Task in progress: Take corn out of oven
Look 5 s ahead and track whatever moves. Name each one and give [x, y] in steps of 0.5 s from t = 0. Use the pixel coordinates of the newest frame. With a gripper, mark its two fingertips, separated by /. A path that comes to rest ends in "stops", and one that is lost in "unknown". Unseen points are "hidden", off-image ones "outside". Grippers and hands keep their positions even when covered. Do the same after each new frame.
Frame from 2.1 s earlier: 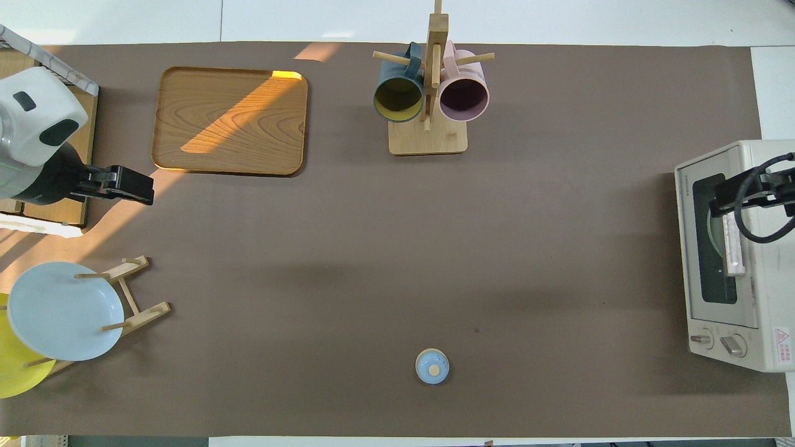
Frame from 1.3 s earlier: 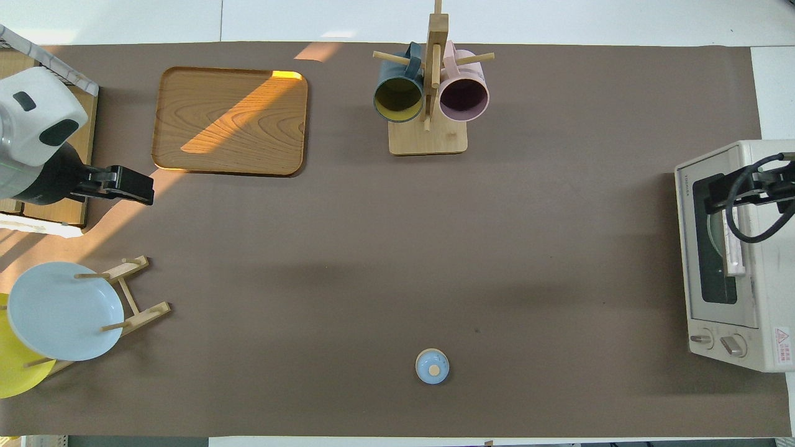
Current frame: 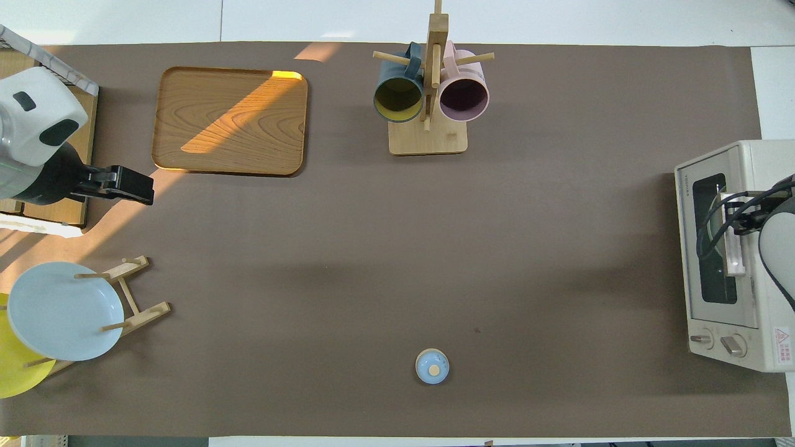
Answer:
toaster oven door: [718, 236] [718, 236] [701, 236] [668, 239] [646, 243] [650, 242] [660, 240] [649, 242] stops
robot's right gripper: [739, 227]/[738, 227] [732, 228]/[732, 228] [706, 229]/[705, 228] [639, 231]/[639, 231] [596, 235]/[596, 235] [600, 234]/[587, 232] [630, 229]/[605, 228] [606, 232]/[590, 231] [594, 241]/[582, 240] [564, 240]/[552, 239] [654, 238]/[635, 237]

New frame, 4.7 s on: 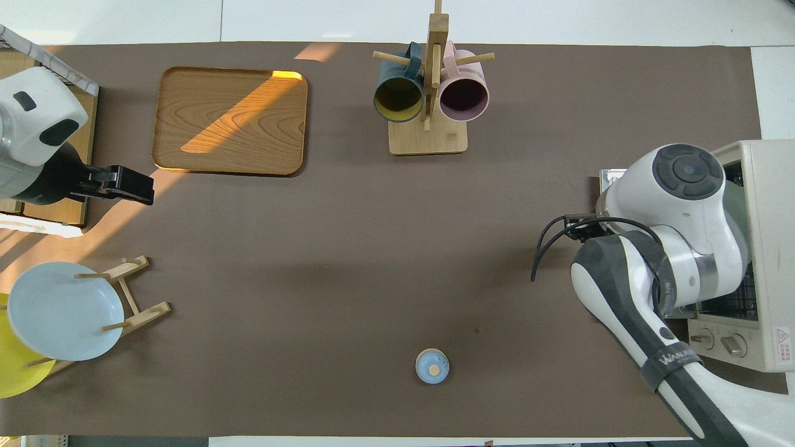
pale green plate: [735, 228] hidden [704, 226] hidden hidden [492, 245] [464, 247] hidden [450, 248] stops
yellow corn cob: hidden hidden [689, 223] hidden hidden [509, 247] [482, 251] hidden [457, 251] stops
robot's left gripper: [145, 194]/[80, 193] [145, 194]/[80, 193] [145, 194]/[80, 193] [145, 194]/[80, 193] [145, 194]/[80, 193] [145, 194]/[80, 193] [145, 194]/[80, 193] [145, 195]/[80, 193] [149, 195]/[84, 193] [237, 216]/[178, 206] [362, 234]/[307, 227]
robot's right gripper: [591, 237]/[576, 237] [665, 240]/[644, 240] [677, 238]/[659, 239] [669, 239]/[668, 239] [620, 233]/[618, 233] [490, 232]/[489, 232] [411, 241]/[410, 241] [410, 233]/[398, 231] [512, 215]/[498, 213] [563, 242]/[563, 242] [595, 246]/[594, 246]

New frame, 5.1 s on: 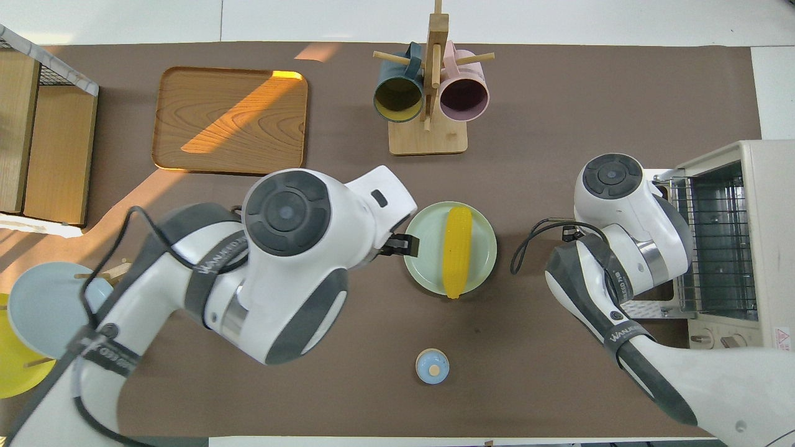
toaster oven door: [645, 243] [645, 243] hidden [718, 236] stops
yellow corn cob: [457, 251] [457, 251] [457, 251] [457, 251] [455, 248] [400, 218] [296, 163] [237, 117] [225, 104] stops
robot's left gripper: [397, 242]/[344, 236] [465, 252]/[417, 246] [479, 239]/[434, 235] [480, 250]/[436, 246] [467, 250]/[442, 247] [439, 222]/[412, 222] [304, 156]/[276, 158] [242, 111]/[216, 113] [231, 98]/[208, 100] [234, 103]/[203, 105] [223, 95]/[176, 97]
robot's right gripper: [595, 246]/[595, 246] [603, 245]/[602, 245] [677, 239]/[677, 239] [720, 238]/[719, 238] [742, 238]/[728, 240] [782, 226]/[712, 226] [777, 221]/[706, 222] [781, 220]/[710, 220] [776, 218]/[706, 219] stops

